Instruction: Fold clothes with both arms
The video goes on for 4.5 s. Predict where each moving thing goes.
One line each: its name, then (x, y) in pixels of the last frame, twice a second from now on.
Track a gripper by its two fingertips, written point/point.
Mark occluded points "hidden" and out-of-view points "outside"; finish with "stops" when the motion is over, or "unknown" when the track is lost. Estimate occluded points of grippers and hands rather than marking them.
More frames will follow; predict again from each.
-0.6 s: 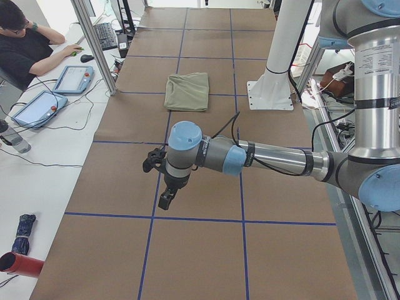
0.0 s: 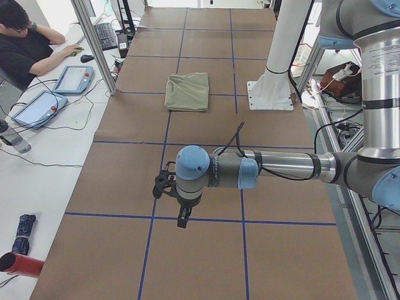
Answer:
robot's left gripper: (183, 222)/(190, 199) (187, 222)/(194, 199) (187, 217)/(195, 196) stops

